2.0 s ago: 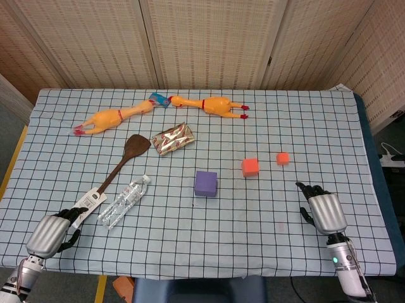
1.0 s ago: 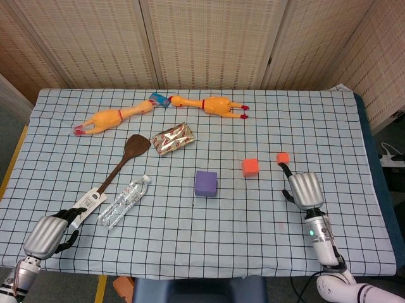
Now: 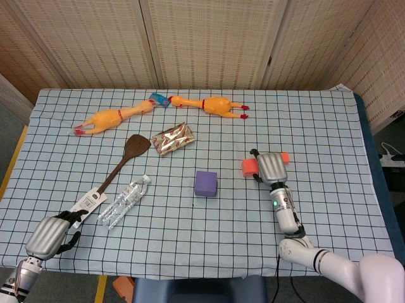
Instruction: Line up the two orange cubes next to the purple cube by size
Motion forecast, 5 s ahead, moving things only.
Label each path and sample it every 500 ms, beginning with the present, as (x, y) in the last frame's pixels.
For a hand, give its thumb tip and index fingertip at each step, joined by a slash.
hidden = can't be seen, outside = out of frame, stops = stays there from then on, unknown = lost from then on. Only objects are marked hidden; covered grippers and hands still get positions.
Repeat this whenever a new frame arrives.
larger orange cube: (250, 167) (249, 165) (247, 167) (247, 177) (244, 182) (237, 185) stops
left robot hand: (78, 232)/(88, 212) (79, 233)/(89, 213) (80, 234)/(89, 213) (81, 234)/(91, 215) (82, 235)/(92, 216) (83, 236)/(93, 217) (83, 237)/(94, 218) stops
right robot hand: (254, 175)/(251, 152) (251, 174)/(248, 154) (249, 175)/(246, 157) (250, 184)/(246, 167) (247, 190)/(244, 172) (239, 193)/(237, 175) (237, 194)/(234, 176) (238, 194)/(235, 174) (240, 194)/(236, 164) (244, 194)/(240, 159) (259, 189)/(254, 175)

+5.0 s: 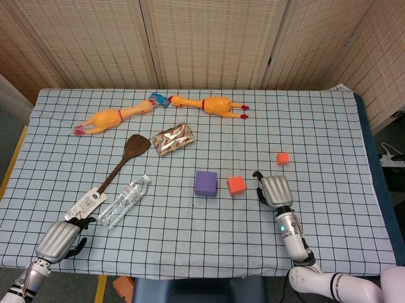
larger orange cube: (236, 186) (236, 186) (236, 186) (236, 186) (235, 186) (233, 186) (229, 187) (227, 187) (224, 188) stops
right robot hand: (259, 189)/(254, 175) (258, 191)/(251, 182) (254, 193)/(246, 184) (253, 193)/(245, 184) (251, 193)/(244, 184) (249, 195)/(242, 185) (246, 197)/(238, 188) (243, 198)/(235, 188) (241, 199)/(233, 190) (240, 200)/(231, 191) (244, 197)/(237, 184)

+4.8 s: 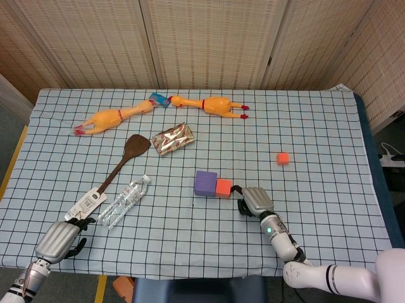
right robot hand: (239, 200)/(231, 191) (251, 192)/(245, 175) (266, 176)/(264, 155) (274, 161)/(274, 144) (279, 159)/(279, 143) (283, 161)/(283, 146) (283, 161)/(283, 148) (285, 164)/(285, 149) (287, 166)/(287, 150) (287, 166)/(288, 152) (284, 167)/(285, 156)

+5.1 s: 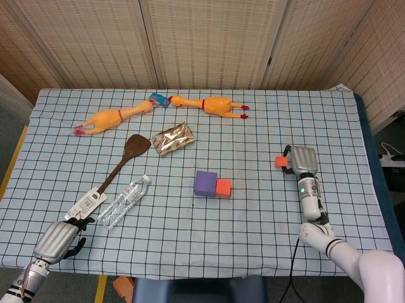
small orange cube: (281, 162) (258, 175) (249, 182) (242, 187) (238, 188) stops
right robot hand: (283, 167)/(284, 156) (261, 180)/(261, 168) (252, 187)/(252, 175) (246, 192)/(244, 180) (242, 194)/(241, 182) (243, 194)/(239, 176) (248, 194)/(244, 175) (254, 192)/(248, 176) (255, 189)/(248, 180) (253, 190)/(246, 183) (252, 190)/(246, 184)

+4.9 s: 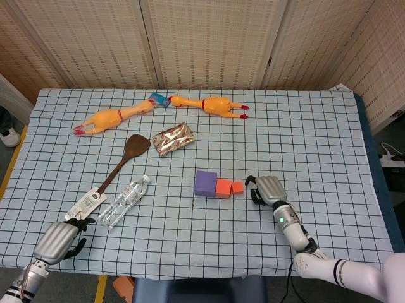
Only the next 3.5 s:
right robot hand: (252, 191)/(246, 184) (252, 189)/(246, 183) (248, 188)/(242, 183) (246, 189)/(241, 184) (246, 190)/(240, 186) (246, 193)/(239, 187) (255, 189)/(247, 179) (292, 194)/(290, 175)

